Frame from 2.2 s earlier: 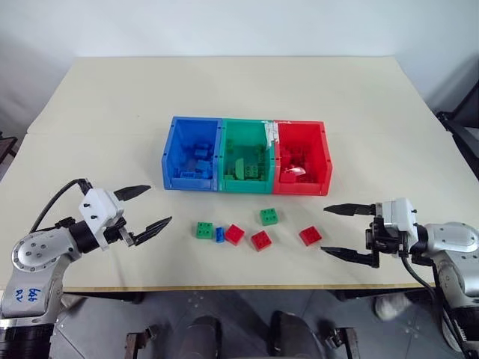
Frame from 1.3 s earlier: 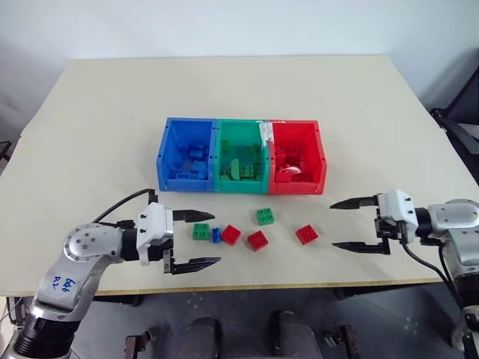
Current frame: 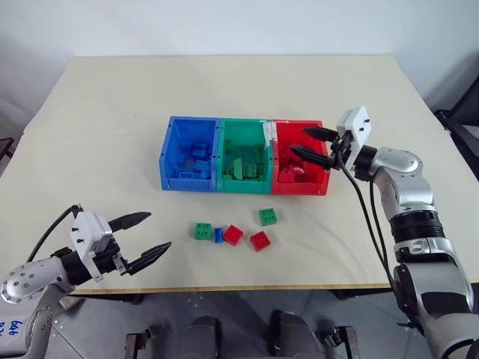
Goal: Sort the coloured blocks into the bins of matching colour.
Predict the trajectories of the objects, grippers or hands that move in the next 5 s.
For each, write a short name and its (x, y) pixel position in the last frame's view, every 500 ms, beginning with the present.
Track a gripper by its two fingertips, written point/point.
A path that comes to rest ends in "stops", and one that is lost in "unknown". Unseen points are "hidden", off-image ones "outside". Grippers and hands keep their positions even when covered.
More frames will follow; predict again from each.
green square block: (268, 217) (268, 217) (267, 217) (266, 217) (266, 217) (246, 156) (240, 145) stops
red square block: (260, 241) (261, 241) (259, 240) (259, 240) (259, 240) (258, 241) (258, 241) (256, 240) (256, 240) (258, 237) (266, 194)
left gripper: (151, 214)/(171, 242) (183, 213)/(197, 248) (199, 214)/(209, 252) (191, 216)/(203, 253) (179, 218)/(195, 254) (149, 210)/(174, 236) (148, 206)/(172, 234) (175, 210)/(190, 243) (196, 217)/(203, 254) (173, 225)/(184, 261) (166, 211)/(182, 244)
right gripper: (302, 129)/(290, 147) (331, 185)/(325, 219) (312, 205)/(310, 239) (285, 207)/(284, 233) (260, 209)/(258, 225) (245, 149)/(235, 163) (253, 135)/(242, 163) (276, 172)/(274, 206) (287, 212)/(294, 248) (252, 227)/(262, 255) (267, 185)/(268, 201)

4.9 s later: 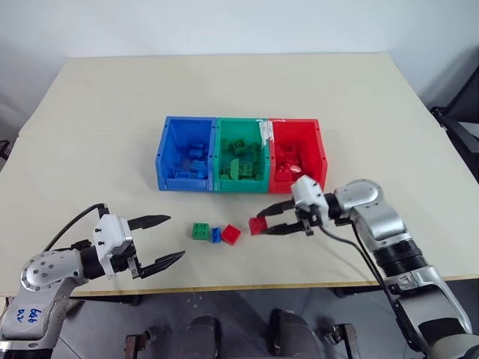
red square block: (291, 159) (286, 159) (289, 159) (294, 160) (297, 161) (298, 161) (299, 161) (302, 161) hidden hidden hidden
red square block: (258, 225) (286, 154) (298, 149) (303, 152) (306, 153) (307, 153) (308, 153) (311, 153) (307, 152) stops
red square block: (231, 235) (227, 235) (229, 234) (233, 233) (236, 234) (238, 235) (251, 202) (285, 155) (303, 156) stops
left gripper: (171, 217)/(186, 251) (156, 207)/(177, 237) (163, 210)/(181, 242) (180, 215)/(191, 251) (217, 219)/(226, 245) (234, 225)/(243, 241) (251, 194)/(259, 209) (285, 137)/(294, 156) (286, 126)/(298, 153) (213, 160)/(230, 193) (166, 208)/(180, 239)
right gripper: (257, 215)/(262, 232) (287, 136)/(276, 159) (299, 157)/(291, 188) (309, 212)/(313, 249) (314, 215)/(313, 252) (315, 218)/(312, 256) (329, 204)/(317, 237) (355, 185)/(326, 209) (356, 180)/(324, 204) (329, 182)/(309, 215) (302, 199)/(297, 238)

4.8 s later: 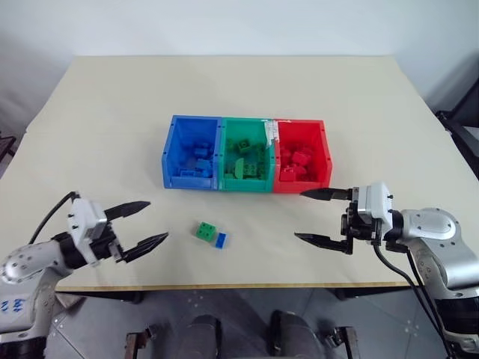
small blue block: (220, 240) (221, 240) (222, 240) (221, 239) (209, 214) (195, 181) (184, 156) (189, 155) (190, 155) (192, 154) hidden
green square block: (206, 232) (208, 233) (210, 235) (210, 235) (206, 237) (202, 238) (199, 240) (202, 239) (203, 238) (204, 231) (236, 158)
left gripper: (150, 203)/(169, 233) (190, 215)/(196, 248) (229, 228)/(224, 263) (230, 233)/(228, 253) (208, 206)/(215, 224) (182, 170)/(198, 192) (141, 157)/(165, 182) (161, 205)/(175, 239) (191, 220)/(207, 248) (201, 221)/(212, 239) (234, 150)/(247, 165)
right gripper: (299, 194)/(293, 233) (306, 206)/(301, 246) (313, 218)/(309, 258) (313, 222)/(309, 263) (315, 211)/(307, 250) (318, 196)/(304, 233) (313, 190)/(300, 227) (301, 203)/(301, 243) (306, 215)/(306, 256) (306, 217)/(305, 258) (331, 185)/(310, 213)

